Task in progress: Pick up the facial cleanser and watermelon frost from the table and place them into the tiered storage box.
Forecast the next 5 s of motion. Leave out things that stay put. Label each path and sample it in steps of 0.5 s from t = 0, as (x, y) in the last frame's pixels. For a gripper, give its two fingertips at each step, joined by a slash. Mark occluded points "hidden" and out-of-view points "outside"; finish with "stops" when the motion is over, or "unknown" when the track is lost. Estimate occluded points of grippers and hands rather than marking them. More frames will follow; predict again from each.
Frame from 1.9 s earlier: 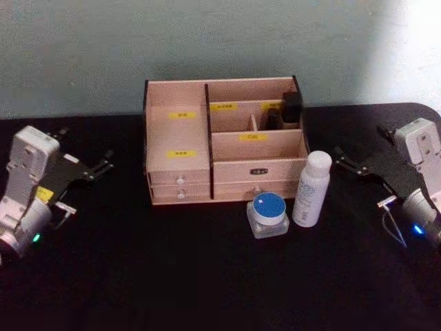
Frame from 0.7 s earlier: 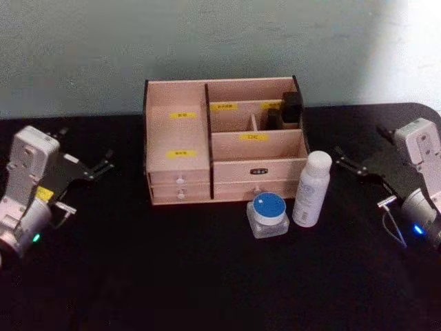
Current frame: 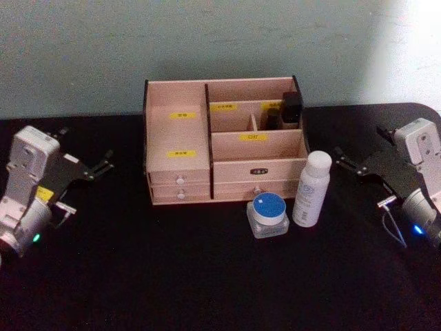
robot's right gripper: (340, 148)/(379, 126) (340, 148)/(379, 126) (340, 148)/(379, 126) (347, 163)/(387, 140) (337, 199)/(374, 174) (314, 205)/(349, 182) (302, 190)/(337, 169) (296, 188)/(331, 168) (296, 188)/(331, 168) (302, 184)/(324, 171) (303, 183)/(324, 171)

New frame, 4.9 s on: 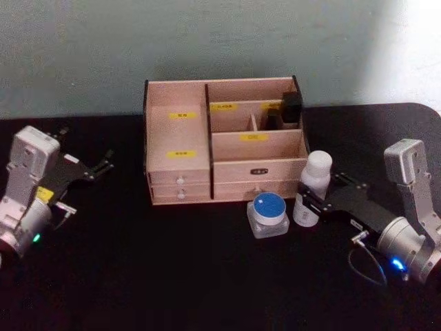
white spray bottle: (312, 190) (306, 159) (299, 128) (276, 99) (250, 85) (244, 83) (240, 90) (239, 102) (238, 110) (238, 112) (238, 113)
robot's right gripper: (303, 183)/(324, 171) (310, 171)/(331, 158) (302, 126)/(323, 113) (263, 91)/(283, 77) (240, 79)/(260, 67) (234, 75)/(254, 65) (230, 82)/(249, 71) (229, 97)/(248, 87) (229, 106)/(247, 95) (228, 106)/(249, 94) (223, 109)/(254, 92)

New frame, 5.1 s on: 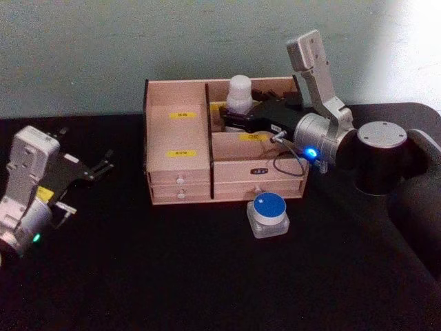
clear jar with blue lid: (268, 216) (268, 216) (268, 216) (268, 216) (268, 216) (268, 216) (268, 216) (268, 216) (267, 217) (264, 209) (260, 199)
robot's right gripper: (223, 109)/(254, 92) (236, 104)/(269, 85) (255, 157)/(285, 133) (265, 207)/(291, 179) (266, 220)/(291, 192) (261, 219)/(286, 192) (252, 217)/(276, 189) (252, 221)/(276, 193) (253, 219)/(275, 194) (255, 216)/(272, 196) (252, 208)/(270, 187)

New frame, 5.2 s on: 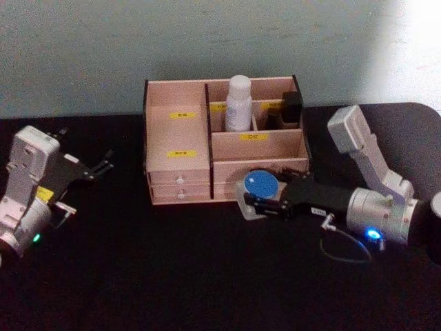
clear jar with blue lid: (259, 195) (229, 148) (198, 114) (188, 116) (182, 118) (181, 121) (180, 124) stops
robot's right gripper: (248, 194)/(266, 173) (216, 146)/(235, 124) (186, 111)/(206, 91) (169, 106)/(189, 88) (168, 115)/(188, 99) (166, 120)/(185, 104) (166, 121)/(186, 104) (163, 123)/(190, 101) (164, 102)/(193, 79) (221, 61)/(256, 43) (299, 76)/(337, 63)

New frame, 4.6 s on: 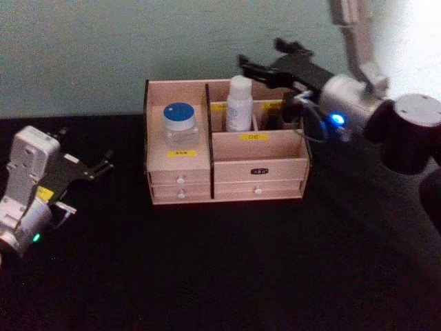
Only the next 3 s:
robot's right gripper: (240, 58)/(275, 41) (306, 84)/(345, 72) (320, 122)/(357, 112) (320, 133)/(356, 123) stops

